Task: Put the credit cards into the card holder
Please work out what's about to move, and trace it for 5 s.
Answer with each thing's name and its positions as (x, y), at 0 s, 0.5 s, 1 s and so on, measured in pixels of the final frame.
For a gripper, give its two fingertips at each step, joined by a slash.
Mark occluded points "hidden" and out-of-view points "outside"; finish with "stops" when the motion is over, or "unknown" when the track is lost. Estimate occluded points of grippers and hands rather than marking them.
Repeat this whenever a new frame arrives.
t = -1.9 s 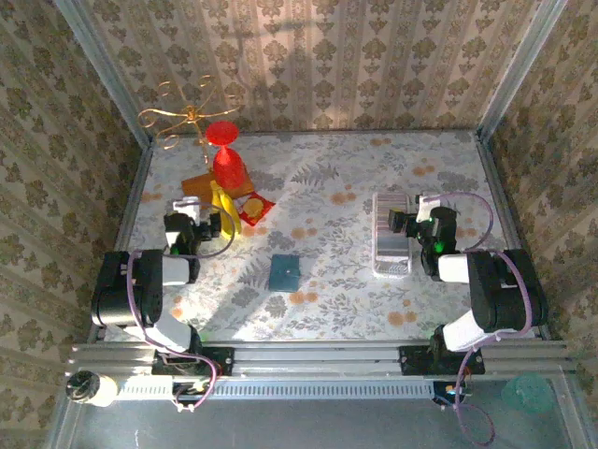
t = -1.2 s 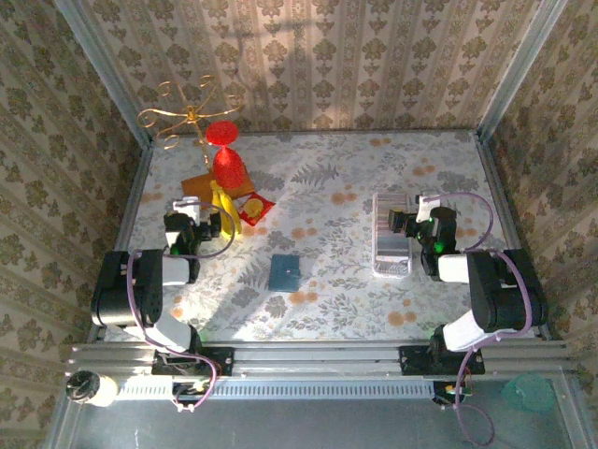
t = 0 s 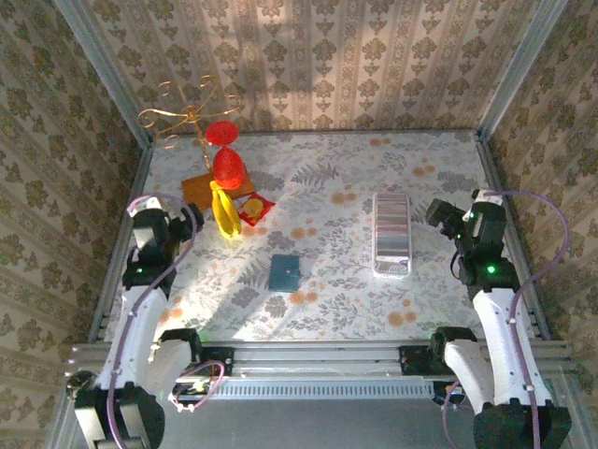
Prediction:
teal card holder: (284, 273) (284, 273) (284, 273) (284, 273) (284, 273) (286, 272) (291, 268) (292, 258) stops
robot's left gripper: (158, 223)/(189, 207) (196, 271)/(213, 253) (248, 292)/(264, 280) (256, 281)/(270, 271) (264, 277)/(278, 269) (274, 273)/(284, 266) (284, 265)/(284, 265) (283, 255)/(283, 255) stops
robot's right gripper: (439, 203)/(472, 218) (406, 231)/(424, 242) (332, 276)/(340, 277) (304, 268)/(304, 268) (298, 262)/(298, 262) (299, 263)/(299, 263) (307, 266)/(307, 266) (295, 257)/(305, 260) (296, 258)/(307, 262) (330, 262)/(336, 264) (311, 253)/(326, 259)

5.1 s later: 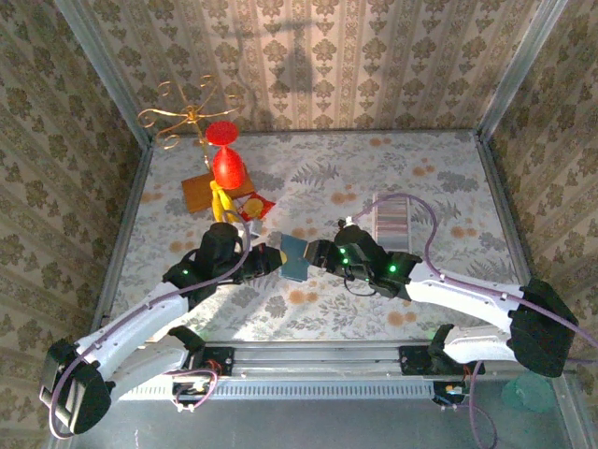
teal card holder: (294, 257) (295, 262) (298, 276) (299, 281) (301, 284) (303, 286) (305, 292) stops
robot's left gripper: (285, 257)/(285, 257) (285, 262)/(286, 262) (287, 277)/(298, 272) (277, 278)/(296, 271) (280, 276)/(296, 270) (284, 276)/(290, 274) (283, 286)/(284, 286) stops
robot's right gripper: (309, 252)/(325, 258) (315, 259)/(315, 259) (319, 271)/(319, 271) (315, 269)/(315, 269) (309, 266)/(309, 266) (326, 273)/(326, 273) (351, 287)/(351, 287) (343, 274)/(360, 278) (310, 285)/(322, 286) (315, 296)/(326, 296) (304, 296)/(320, 297)

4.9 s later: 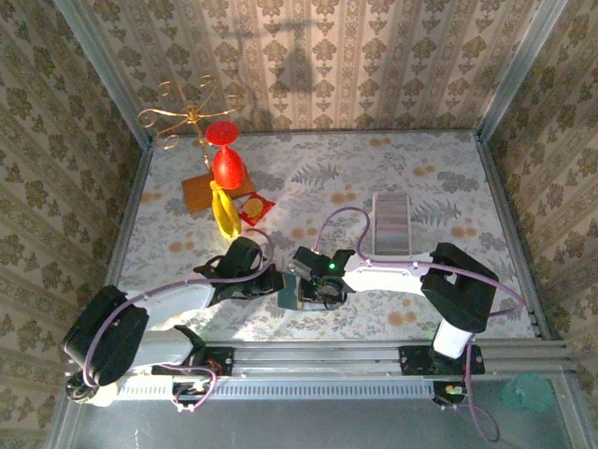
robot's right gripper: (307, 296)/(321, 297) (293, 293)/(308, 295) (284, 291)/(298, 293) (282, 281)/(295, 285) (307, 292)/(322, 296) (313, 300)/(328, 303) (309, 302)/(325, 304) (302, 299)/(319, 300) (305, 297)/(322, 298) (304, 298)/(318, 298) (310, 297)/(324, 297)

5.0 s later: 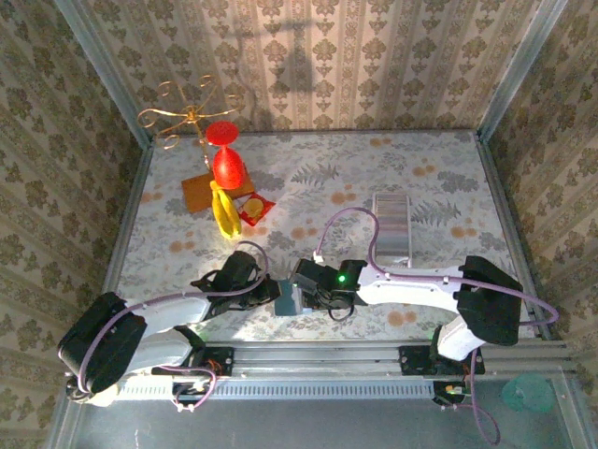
robot's left gripper: (279, 291)/(280, 291) (279, 291)/(280, 291) (279, 292)/(280, 291) (279, 292)/(281, 291) (277, 292)/(281, 290) (259, 291)/(274, 283) (255, 284)/(264, 279) (275, 272)/(279, 270) (287, 293)/(287, 293) (284, 297)/(284, 297) (282, 298)/(282, 298)
robot's right gripper: (310, 297)/(324, 297) (312, 303)/(327, 302) (300, 301)/(317, 302) (283, 298)/(300, 299) (283, 297)/(298, 299) (279, 292)/(292, 294) (280, 300)/(289, 301) (307, 268)/(319, 261) (379, 261)/(390, 236) (391, 263)/(395, 234) (388, 258)/(388, 231)

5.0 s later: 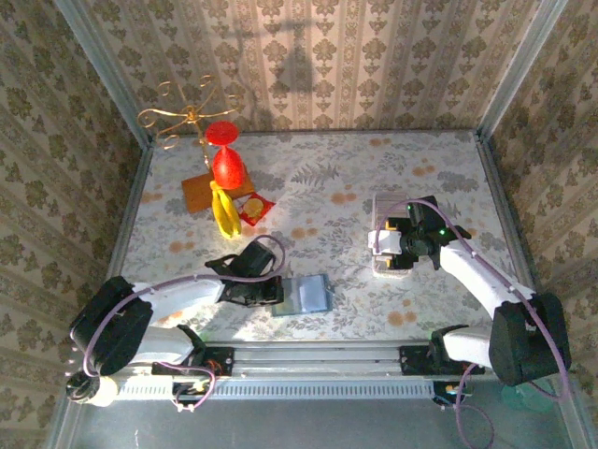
white credit card: (392, 259) (392, 259) (392, 259) (392, 259) (390, 256) (391, 238) (366, 249) (334, 283) (312, 290) stops
robot's left gripper: (282, 298)/(282, 298) (282, 296)/(282, 296) (285, 294)/(285, 294) (286, 293)/(286, 293) (286, 294)/(286, 294) (284, 296)/(284, 296) (273, 293)/(281, 291) (262, 299)/(273, 298) (269, 295)/(274, 294) (277, 294)/(278, 293) (279, 294)/(280, 294)
robot's right gripper: (388, 258)/(388, 231) (388, 264)/(386, 237) (388, 260)/(386, 243) (389, 256)/(388, 251) (391, 256)/(391, 256) (391, 245)/(391, 245) (369, 244)/(369, 244) (336, 282)/(336, 282) (312, 290)/(312, 290) stops

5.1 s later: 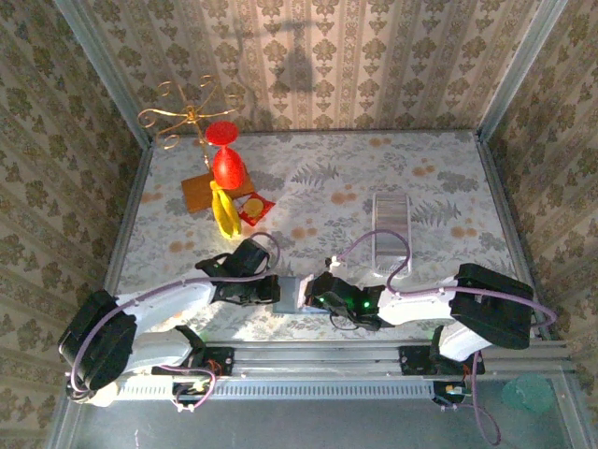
teal card holder: (302, 295) (304, 295) (304, 295) (305, 295) (305, 296) (306, 296) (307, 296) (310, 297) (313, 297) stops
robot's left gripper: (279, 296)/(279, 296) (273, 304)/(273, 304) (274, 305)/(274, 305) (274, 305)/(274, 305) (275, 305)/(275, 305) (276, 305)/(276, 305) (276, 305)/(276, 305) (276, 306)/(276, 306) (277, 305)/(277, 305) (283, 281)/(284, 281) (291, 286)/(291, 286)
robot's right gripper: (310, 288)/(310, 288) (308, 287)/(308, 287) (308, 288)/(308, 288) (308, 289)/(308, 289) (307, 291)/(307, 291) (298, 292)/(303, 294) (294, 293)/(310, 297) (295, 295)/(314, 297) (291, 295)/(320, 296) (301, 292)/(325, 296) (300, 292)/(324, 296)

